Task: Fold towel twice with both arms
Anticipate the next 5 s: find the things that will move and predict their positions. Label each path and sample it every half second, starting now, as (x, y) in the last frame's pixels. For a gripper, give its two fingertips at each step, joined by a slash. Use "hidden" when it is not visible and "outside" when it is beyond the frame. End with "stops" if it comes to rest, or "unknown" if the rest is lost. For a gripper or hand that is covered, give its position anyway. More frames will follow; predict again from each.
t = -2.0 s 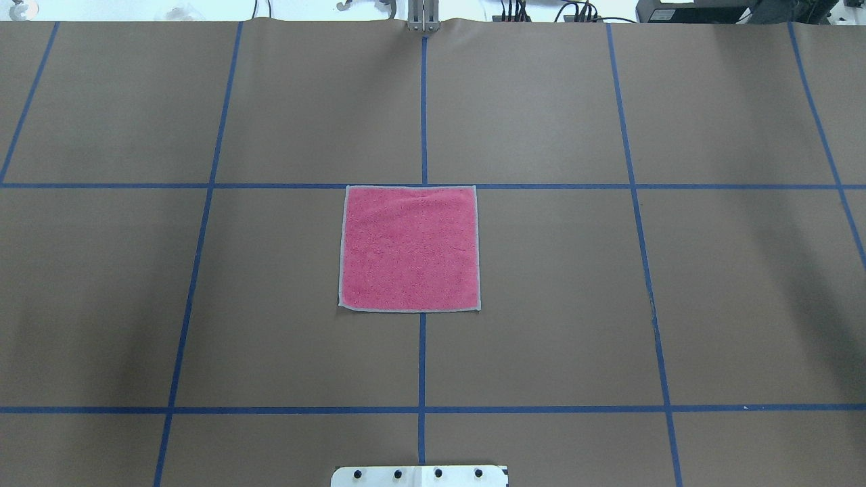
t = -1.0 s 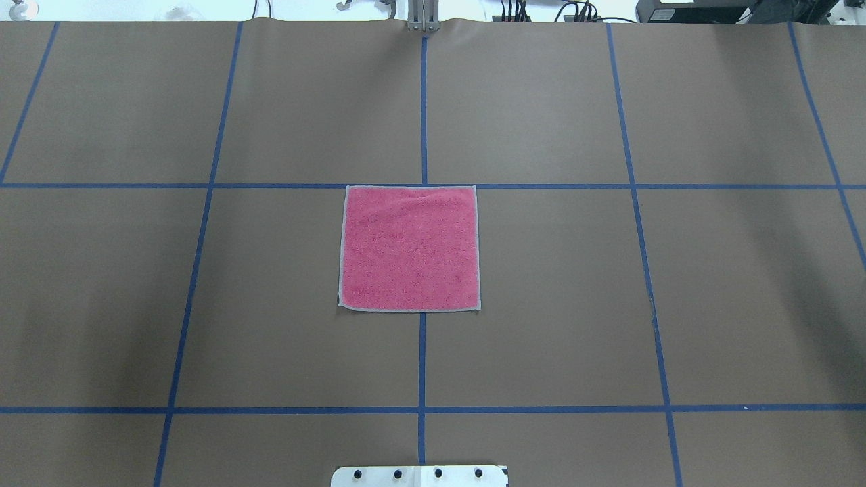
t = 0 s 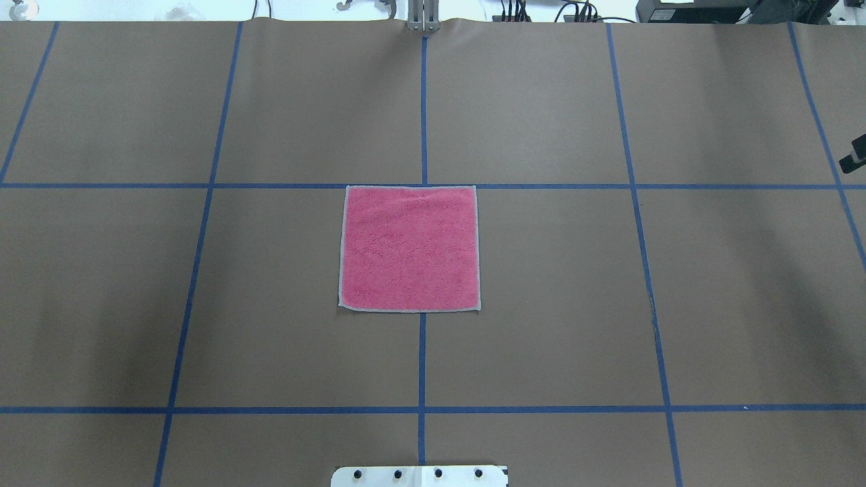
robot's right gripper: (845, 168)/outside (753, 184)/(805, 188) (642, 206)/(693, 219) (552, 242)/(601, 265) (484, 279)/(527, 311) (456, 283)/(494, 318) (456, 286)/(489, 317) (461, 287)/(490, 317) stops

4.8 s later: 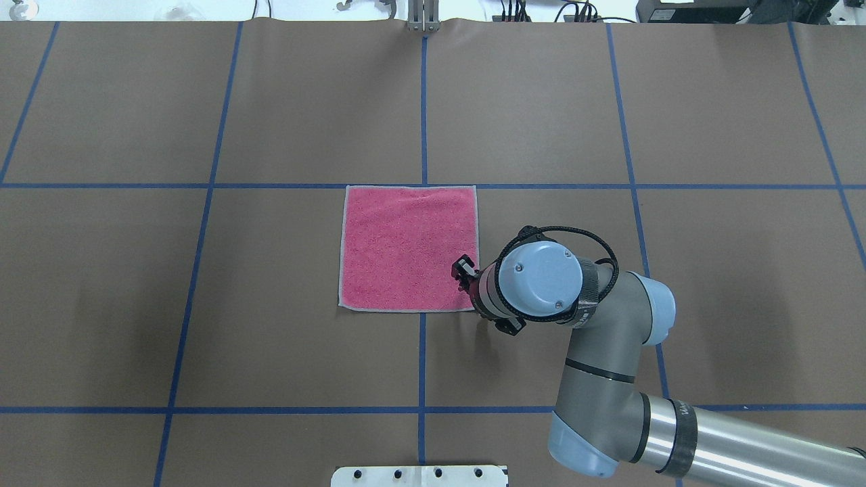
pink and gray towel: (410, 249) (410, 249) (410, 249) (410, 249) (410, 248) (416, 251) (424, 257) (427, 260) stops
robot's left gripper: outside outside outside outside outside (11, 173)/(61, 156) (153, 178)/(201, 156) (262, 235)/(308, 204) (316, 283)/(357, 249) (339, 312)/(377, 280) (345, 324)/(379, 296)
robot's right gripper: (464, 288)/(485, 313) (467, 288)/(486, 310) (468, 290)/(484, 308) (474, 298)/(475, 300) (476, 295)/(476, 296) (487, 294)/(487, 295) (498, 296)/(498, 296) (501, 297)/(502, 297) (499, 304)/(499, 304) stops

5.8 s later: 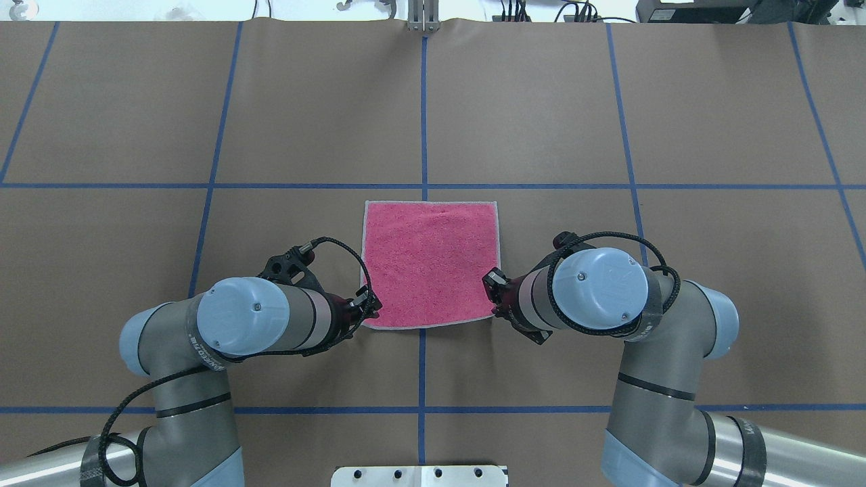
pink and gray towel: (430, 265) (430, 265) (430, 265) (430, 265) (433, 266) (435, 267) (438, 267) (440, 263) (441, 252) (441, 245) (441, 241)
robot's left gripper: (352, 331)/(375, 313) (354, 332)/(373, 318) (358, 334)/(372, 322) (362, 331)/(370, 325) (367, 328)/(368, 327) (371, 326)/(371, 326) (379, 326)/(379, 325) (379, 307)/(379, 307) (388, 265)/(388, 265) (384, 238)/(384, 237) (380, 217)/(380, 217)
robot's right gripper: (498, 311)/(498, 311) (498, 310)/(499, 311) (499, 310)/(499, 310) (499, 310)/(499, 310) (500, 310)/(500, 310) (501, 309)/(501, 309) (508, 312)/(509, 312) (515, 282)/(515, 283) (511, 250)/(511, 250) (505, 230)/(506, 230) (503, 222)/(503, 222)

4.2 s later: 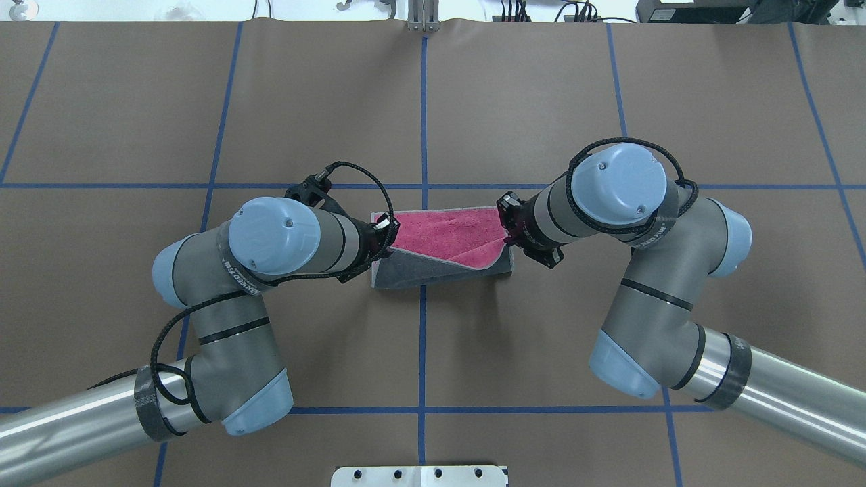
robot's left gripper: (387, 250)/(387, 250) (383, 227)/(383, 227) (378, 212)/(378, 212) (376, 208)/(376, 207) (376, 208)/(376, 208) (370, 212)/(385, 197) (359, 206)/(393, 171) (353, 195)/(387, 157) stops
robot's right gripper: (509, 240)/(510, 240) (504, 224)/(505, 224) (501, 222)/(501, 222) (498, 219)/(499, 220) (495, 211)/(499, 216) (485, 189)/(507, 216) (491, 188)/(523, 227) (490, 226)/(518, 267) (489, 250)/(509, 284) (493, 245)/(509, 274) (496, 247)/(508, 270)

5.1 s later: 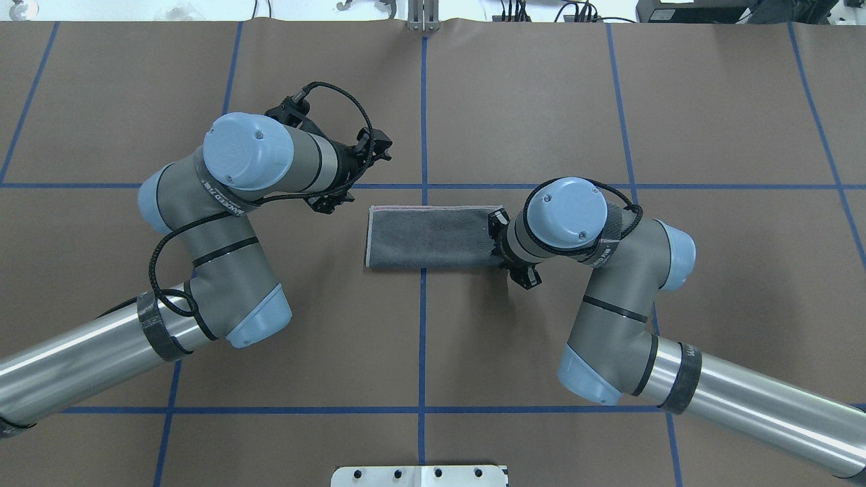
pink and gray towel: (437, 237) (433, 237) (426, 240) (422, 264) (419, 283) (417, 291) (414, 300) stops
robot's left gripper: (352, 195)/(386, 158) (352, 194)/(386, 157) (354, 192)/(388, 154) (354, 194)/(389, 155) (355, 194)/(390, 155) (356, 197)/(391, 158) (356, 202)/(391, 163) (348, 259)/(382, 219) (360, 346)/(393, 308) (382, 385)/(410, 354) (394, 387)/(421, 357)
robot's right gripper: (496, 250)/(506, 268) (497, 259)/(498, 260) (486, 267)/(487, 268) (461, 304)/(461, 305) (443, 336)/(443, 337) (426, 347)/(427, 349) (426, 322)/(444, 360) (467, 260)/(495, 306) (499, 221)/(530, 263) (505, 216)/(537, 257) (507, 217)/(540, 257)

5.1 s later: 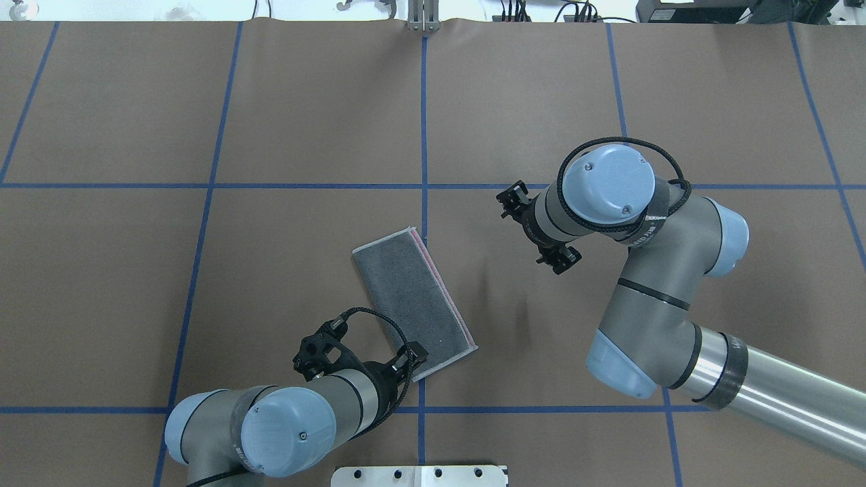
pink and gray towel: (414, 302) (414, 302) (414, 302) (414, 302) (414, 302) (407, 305) (397, 309) (390, 303) (391, 301) (391, 296) (396, 273)
robot's left gripper: (395, 386)/(422, 358) (401, 384)/(423, 360) (404, 382)/(423, 361) (415, 373)/(419, 369) (422, 368)/(423, 367) (411, 365)/(412, 365) (380, 371)/(381, 370) (367, 358)/(368, 358) (369, 349)/(370, 348) (389, 328)/(390, 327) (396, 275)/(397, 274)
robot's right gripper: (508, 217)/(541, 258) (513, 221)/(546, 261) (517, 224)/(550, 263) (521, 225)/(554, 264) (520, 225)/(553, 264) (523, 220)/(557, 259) (528, 214)/(562, 253) stops

